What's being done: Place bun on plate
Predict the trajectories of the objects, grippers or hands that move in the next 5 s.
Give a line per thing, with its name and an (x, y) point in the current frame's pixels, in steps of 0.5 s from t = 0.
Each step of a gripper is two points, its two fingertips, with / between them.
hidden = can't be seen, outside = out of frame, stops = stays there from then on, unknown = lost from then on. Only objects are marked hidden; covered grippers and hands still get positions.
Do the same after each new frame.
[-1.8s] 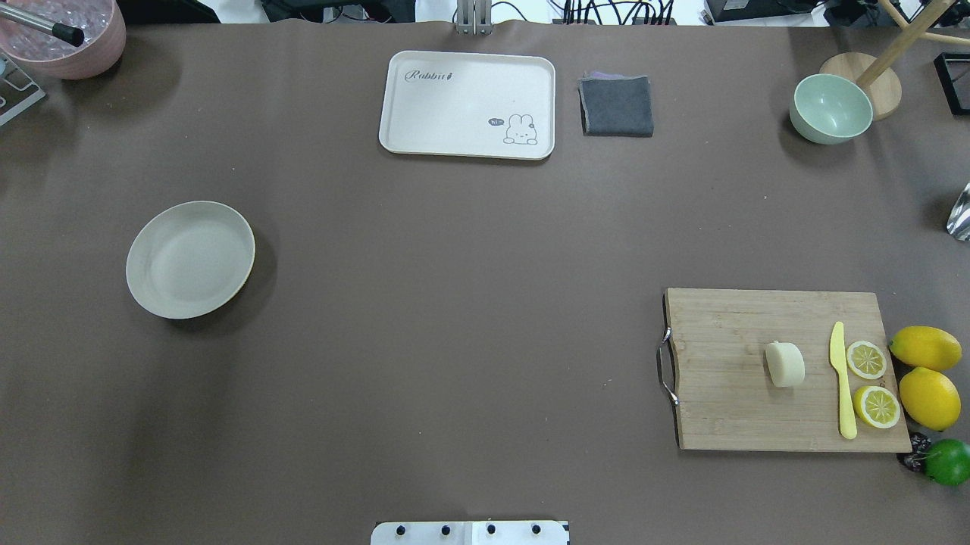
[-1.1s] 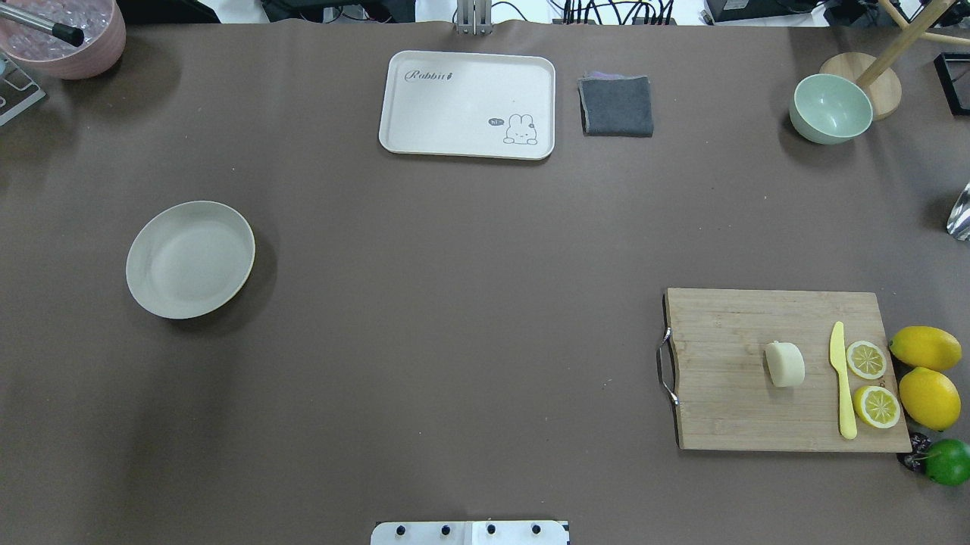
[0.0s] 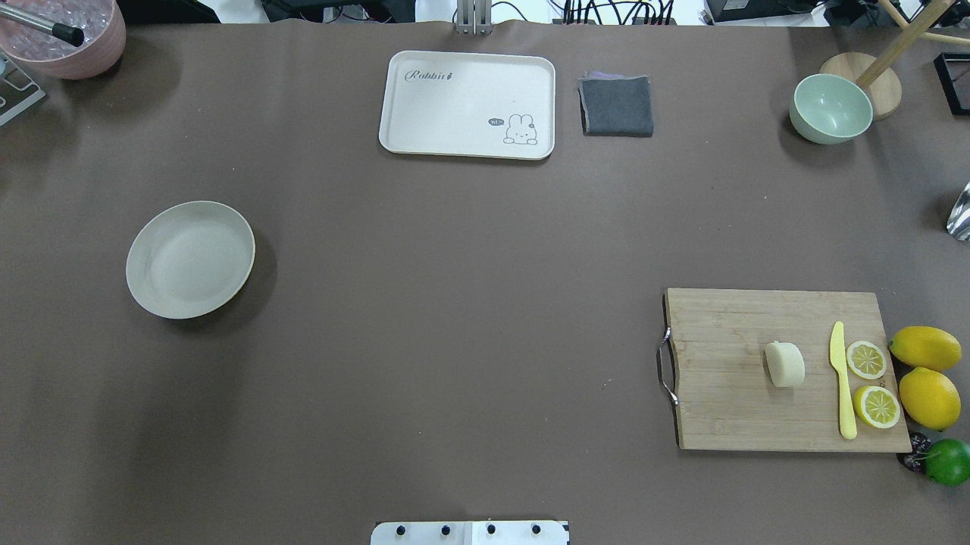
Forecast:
round cream plate: (191, 259) (191, 259) (191, 259) (191, 259) (191, 259) (191, 259) (191, 259) (198, 261) (279, 241) (359, 234) (423, 282)
robot's left gripper: outside outside outside outside (33, 216)/(83, 225) (98, 237)/(139, 244) (125, 253)/(150, 257) (142, 253)/(146, 253) (188, 220)/(190, 219) (314, 240)/(316, 239) (384, 295)/(386, 295)

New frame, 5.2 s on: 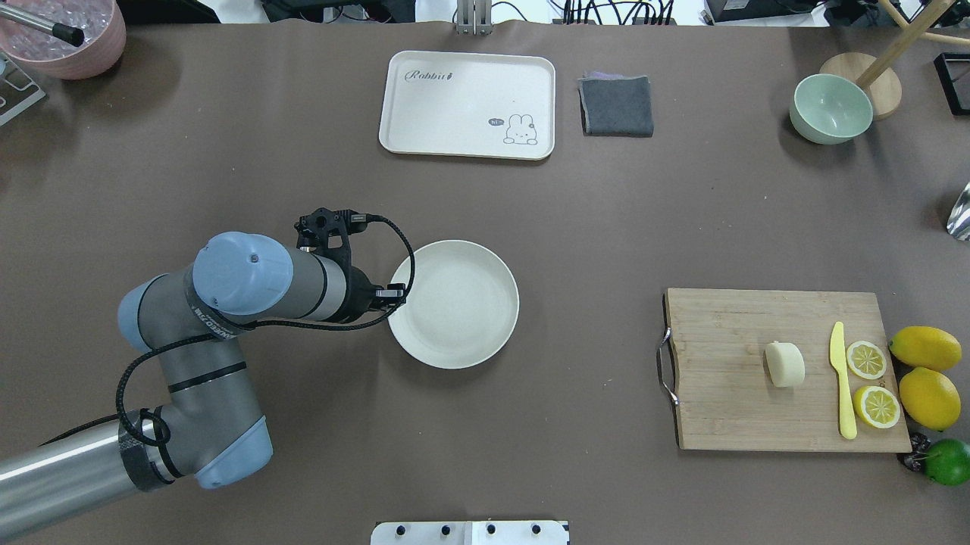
small white bun: (785, 363) (785, 363) (785, 363) (785, 363) (785, 363) (784, 363) (774, 360) (679, 318) (549, 296) (480, 294) hidden
robot's left gripper: (389, 304)/(391, 304) (375, 299)/(404, 297) (277, 238)/(329, 231) (99, 174)/(152, 175) outside/(53, 159) outside/(46, 158) outside/(45, 160) outside/(43, 162) outside/(40, 167) outside/(35, 173) outside/(34, 174)
robot's right gripper: outside outside (892, 202)/(956, 202) (781, 246)/(841, 247) (764, 316)/(821, 315) (762, 358)/(817, 357) (768, 362)/(790, 361) (682, 320)/(701, 320) (539, 294)/(559, 295) (452, 311)/(473, 312) (436, 322)/(482, 322)

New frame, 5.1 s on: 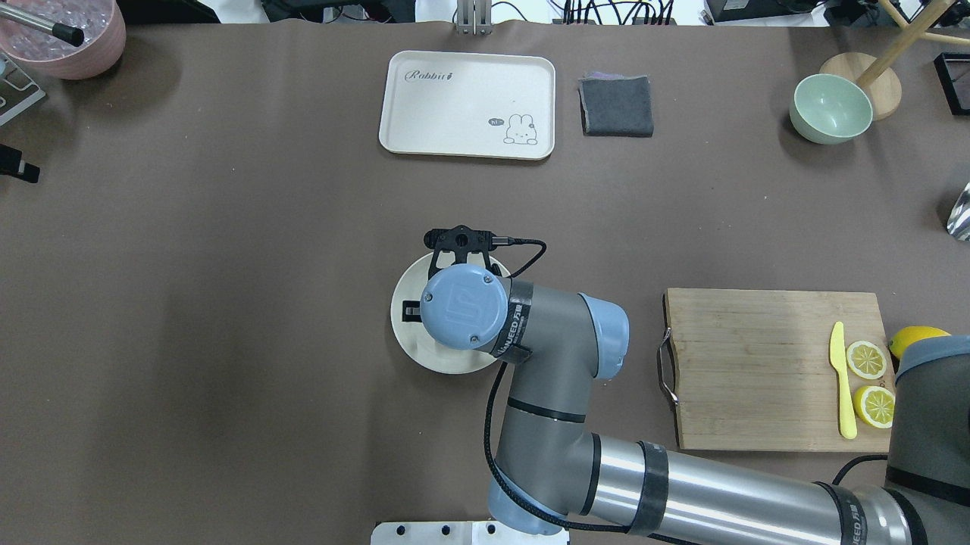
robot's left gripper: outside/(31, 175) outside outside outside outside outside stops
robot's right gripper: (434, 316)/(486, 316) (483, 253)/(540, 254) (619, 198)/(679, 192) (846, 202)/(908, 186) outside outside outside stops

